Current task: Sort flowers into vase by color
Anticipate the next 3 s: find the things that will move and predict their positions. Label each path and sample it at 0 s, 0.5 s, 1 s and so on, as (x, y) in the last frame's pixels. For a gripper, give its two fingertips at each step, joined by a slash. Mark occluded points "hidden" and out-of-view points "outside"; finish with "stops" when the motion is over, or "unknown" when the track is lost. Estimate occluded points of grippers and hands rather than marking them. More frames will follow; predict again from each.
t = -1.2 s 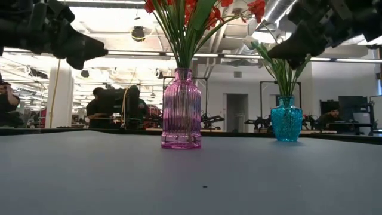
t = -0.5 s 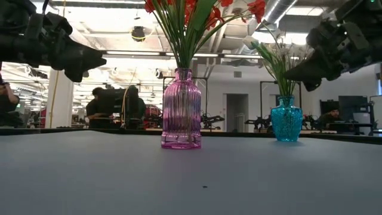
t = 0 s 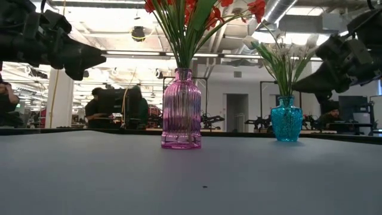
robot's left gripper: (104, 60)/(100, 54) (105, 62)/(102, 56) (105, 68)/(103, 63) stops

